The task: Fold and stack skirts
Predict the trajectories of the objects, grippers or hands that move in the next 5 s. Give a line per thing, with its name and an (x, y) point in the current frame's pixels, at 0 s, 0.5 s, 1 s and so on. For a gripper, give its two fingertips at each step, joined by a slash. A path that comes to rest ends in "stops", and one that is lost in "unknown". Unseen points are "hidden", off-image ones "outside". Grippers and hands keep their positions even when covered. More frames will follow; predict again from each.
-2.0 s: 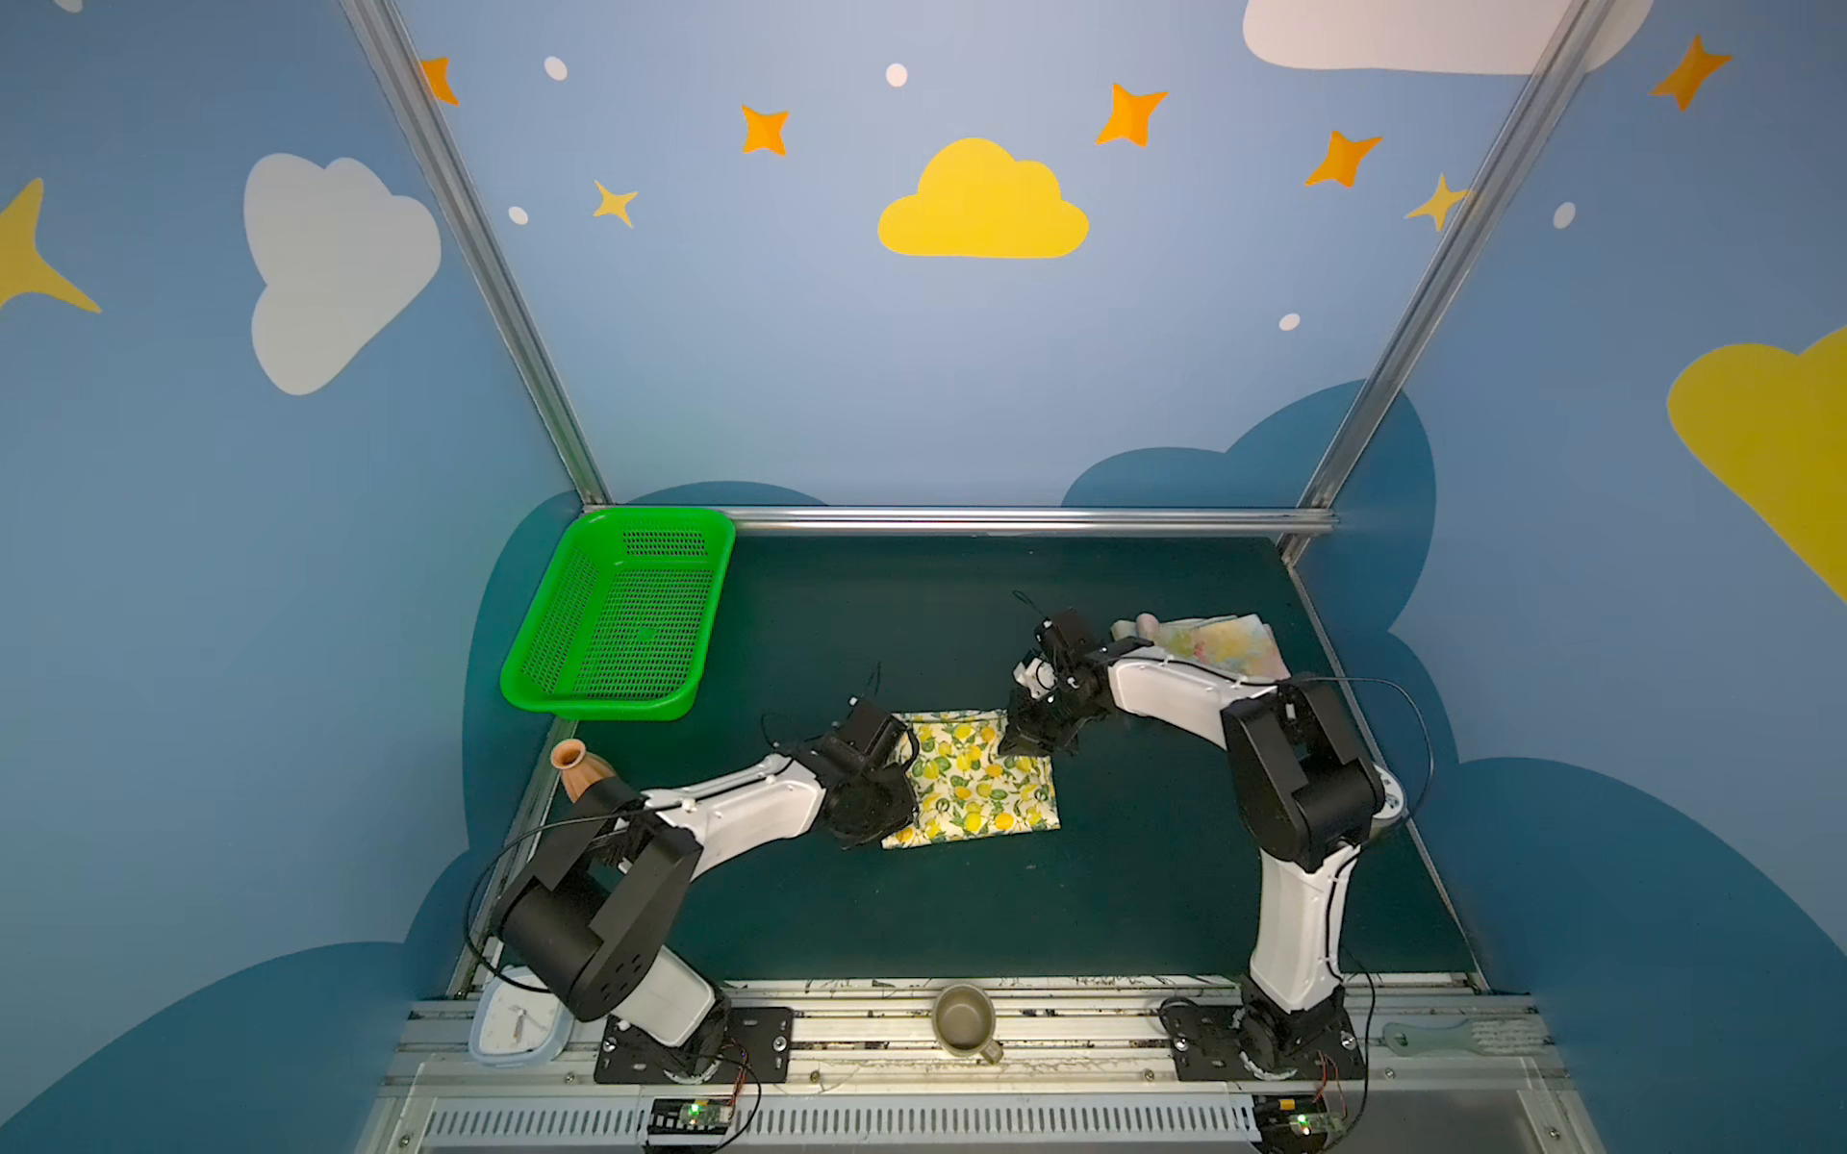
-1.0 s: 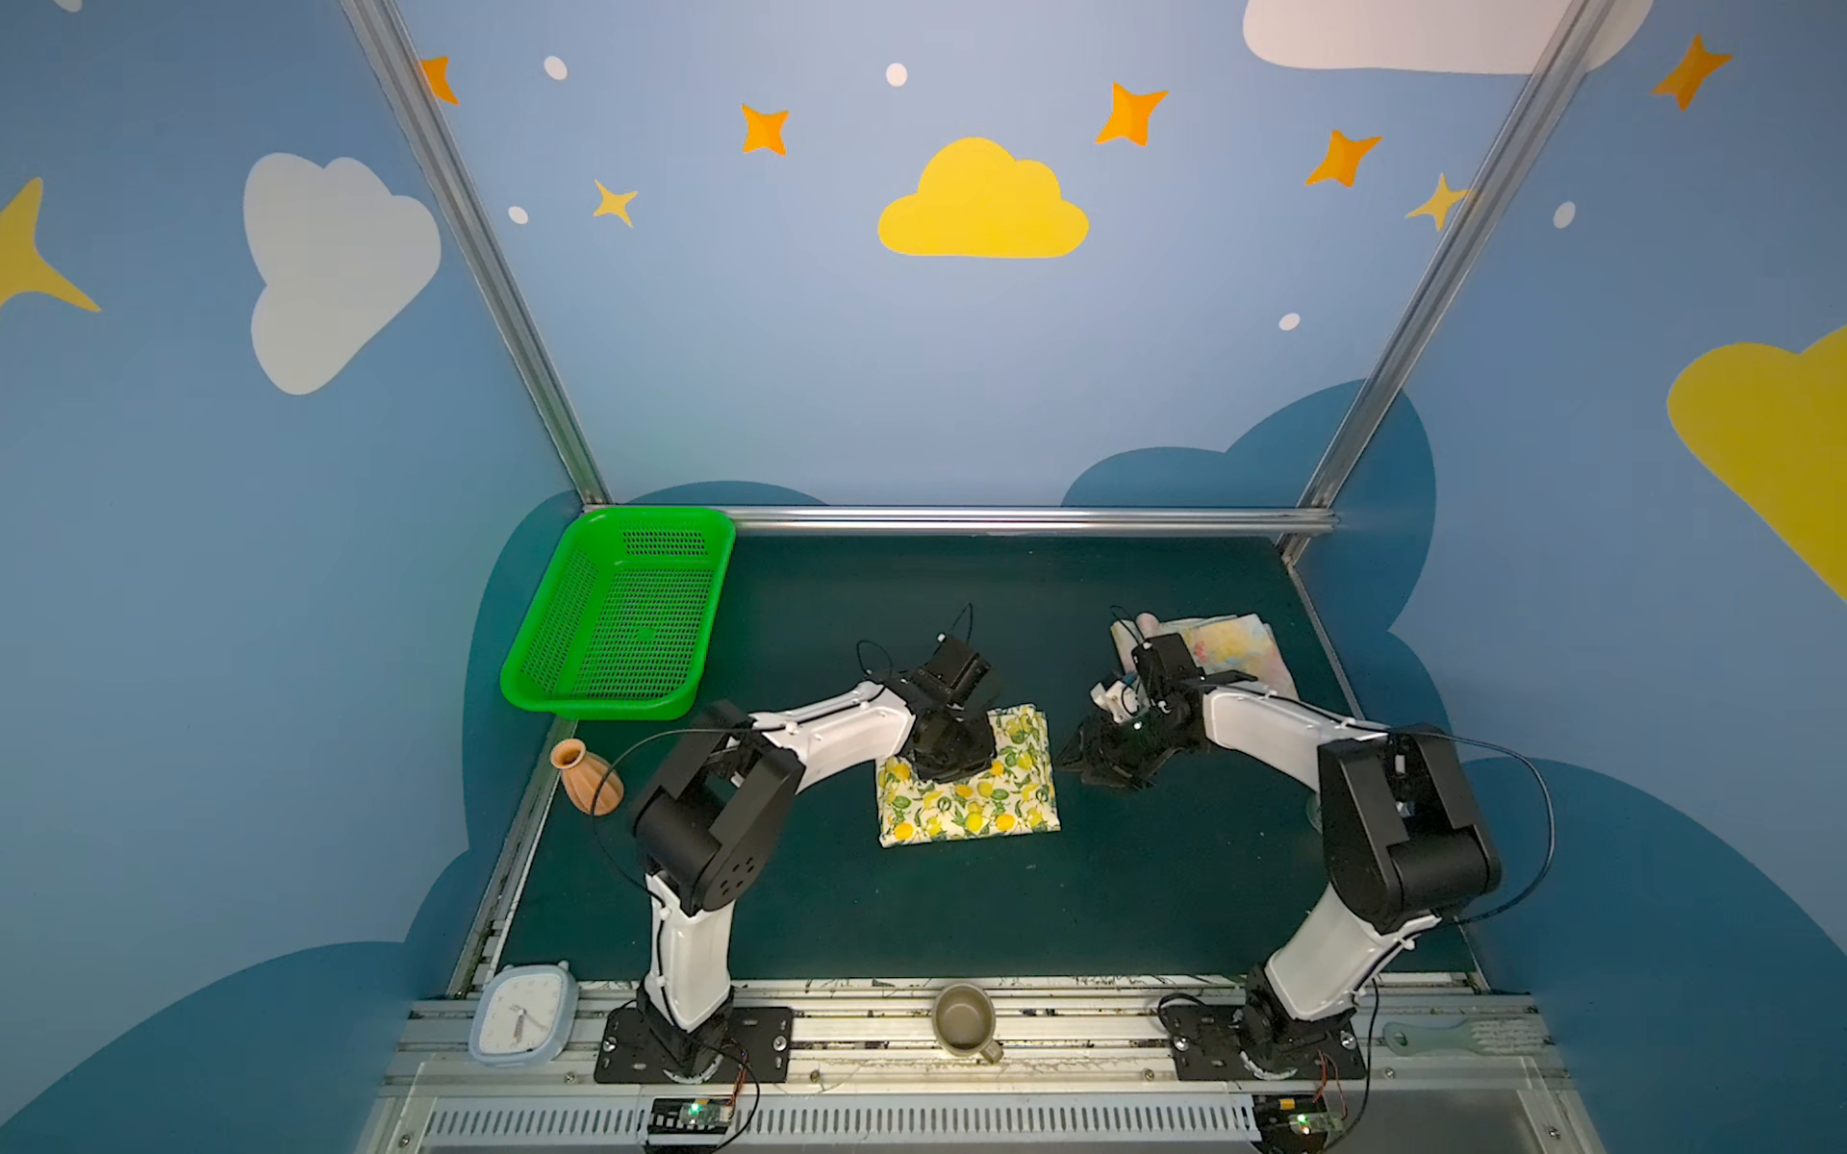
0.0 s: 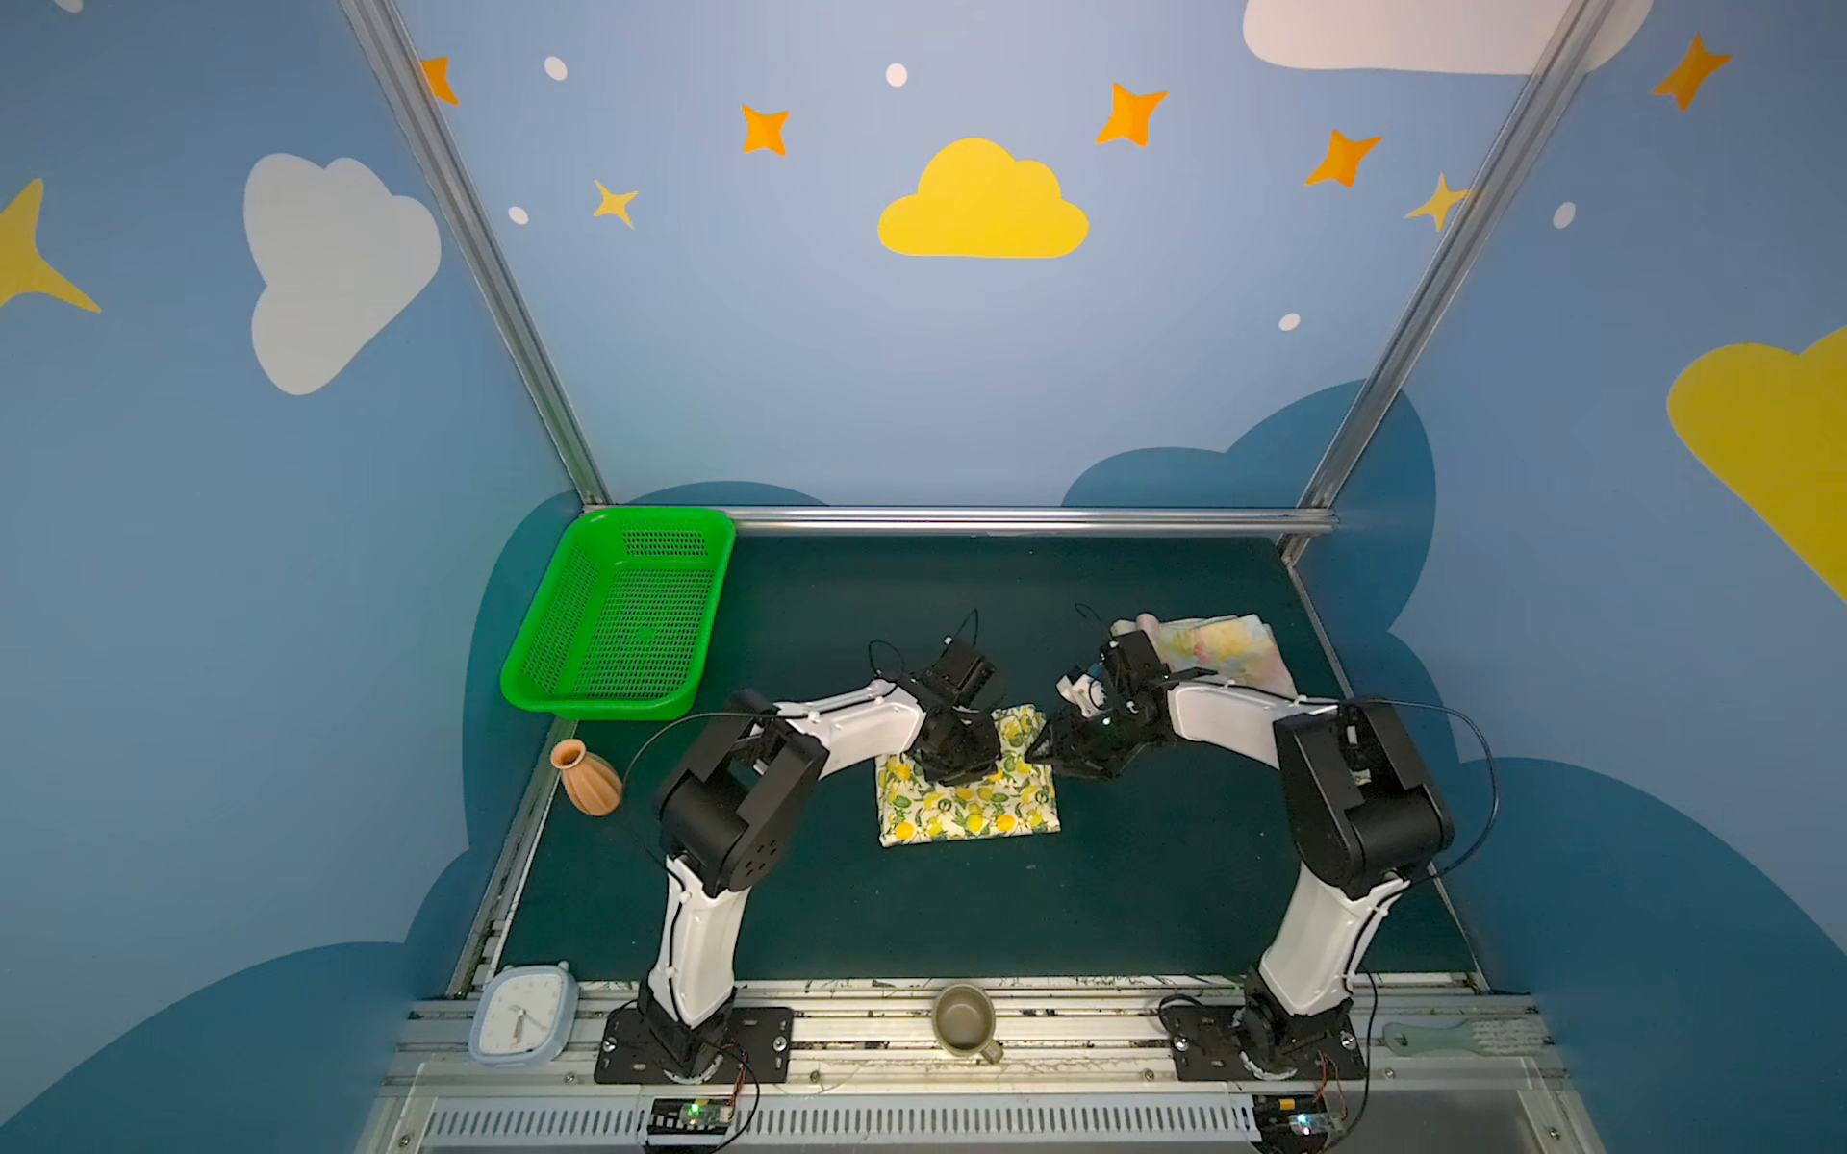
lemon-print folded skirt: (967, 776) (967, 776) (967, 776) (964, 773) (1000, 744) (1053, 706) (1109, 665) (1149, 632) (1175, 620) (1192, 632) (1192, 640)
robot's left gripper: (984, 776)/(996, 770) (986, 774)/(998, 768) (987, 774)/(999, 768) (987, 773)/(999, 767) (948, 722)/(959, 714) (932, 726)/(943, 717) (938, 709)/(949, 700) (951, 695)/(962, 686) (962, 689)/(974, 680) (976, 689)/(988, 680) (984, 691)/(997, 683)
robot's right gripper: (1027, 760)/(1052, 771) (1016, 758)/(1037, 768) (1008, 755)/(1025, 764) (1015, 761)/(1016, 762) (1034, 715)/(1034, 715) (1082, 655)/(1083, 655) (1137, 619)/(1137, 619) (1167, 596)/(1167, 596) (1200, 582)/(1200, 582) (1228, 597)/(1228, 597) (1237, 611)/(1238, 611)

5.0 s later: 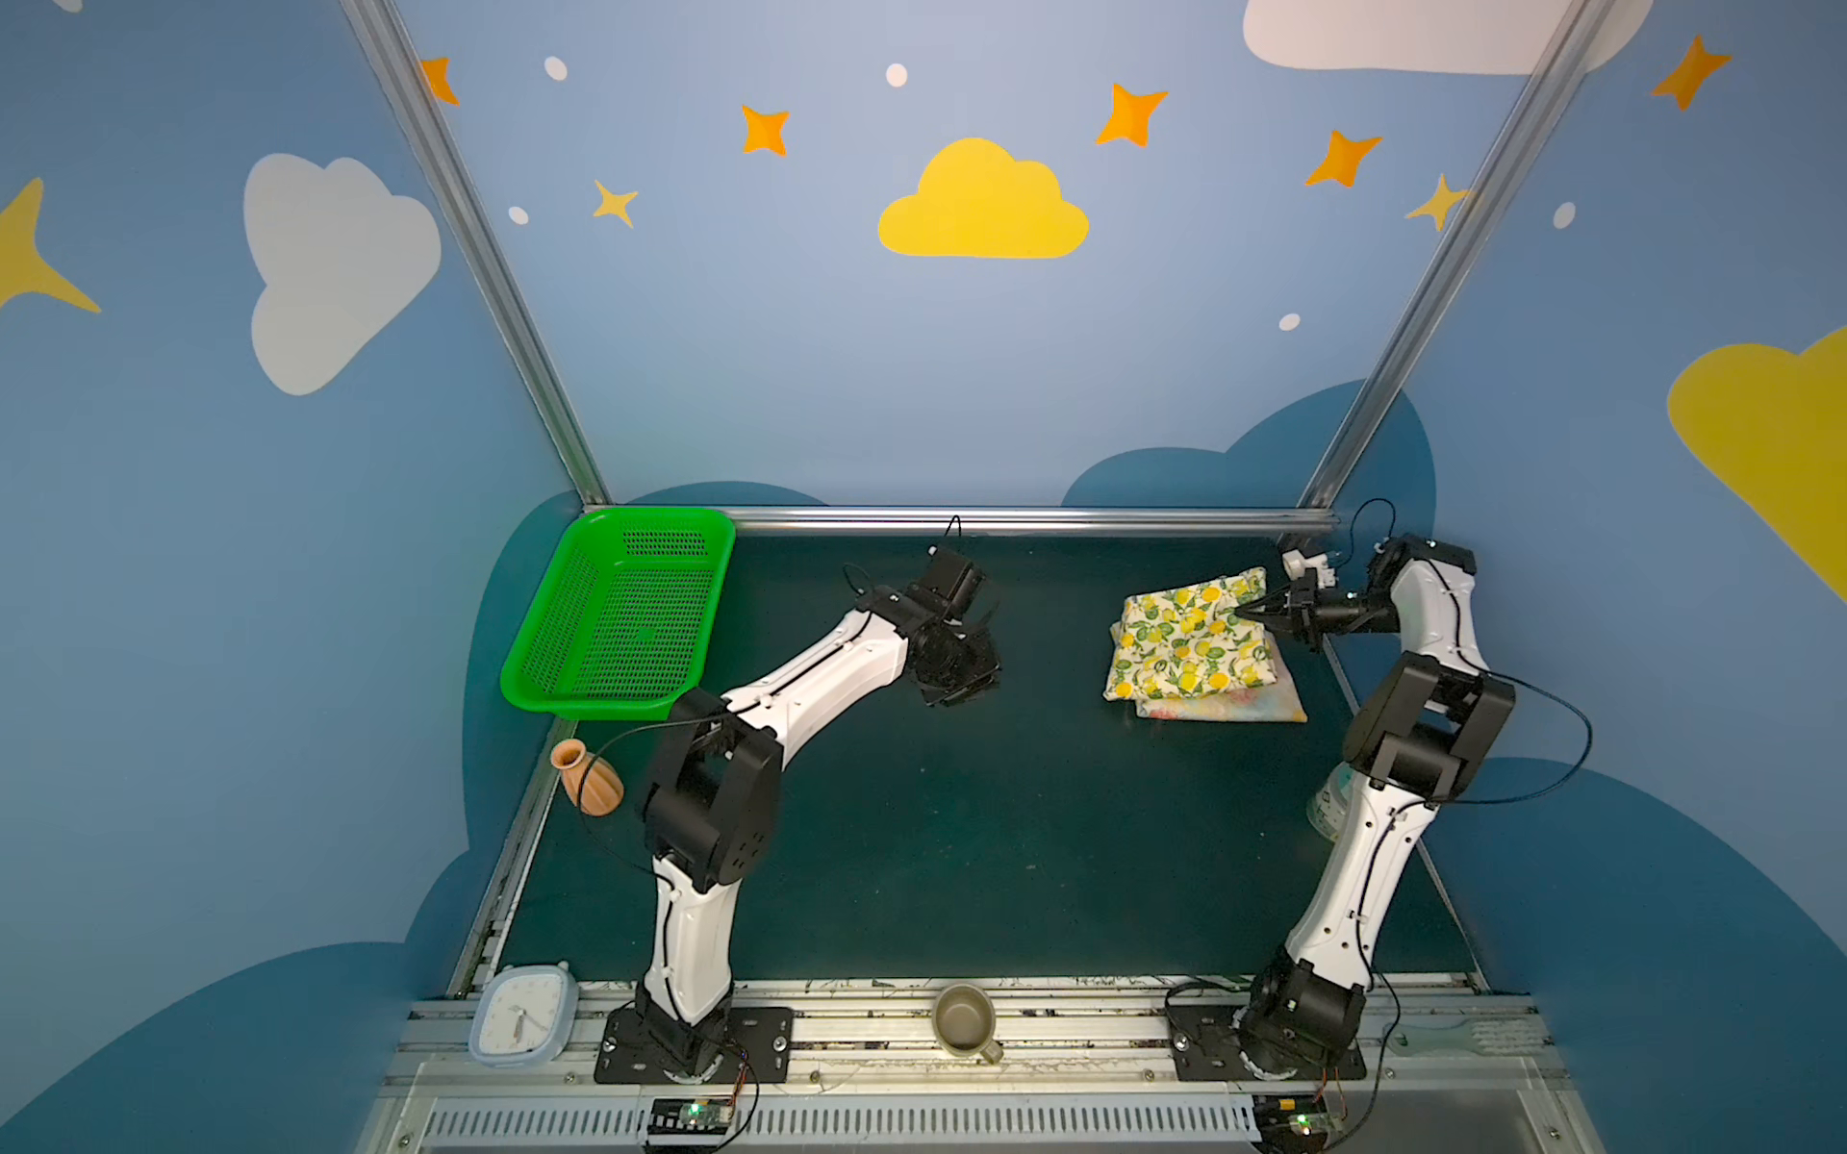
robot's left gripper: (984, 691)/(997, 683) (988, 693)/(1001, 684) (990, 693)/(1002, 685) (991, 698)/(1003, 690) (993, 701)/(1005, 693) (993, 706)/(1005, 698) (982, 695)/(999, 684) (881, 669)/(935, 628) (709, 682)/(770, 635) (672, 720)/(740, 686) (672, 726)/(738, 697)
robot's right gripper: (1237, 611)/(1238, 611) (1245, 625)/(1245, 625) (1252, 634)/(1253, 634) (1258, 643)/(1259, 643) (1249, 643)/(1249, 644) (1243, 636)/(1249, 641) (1265, 609)/(1294, 625) (1255, 641)/(1289, 660) (1182, 692)/(1240, 709) (1179, 716)/(1239, 729) (1179, 705)/(1241, 713)

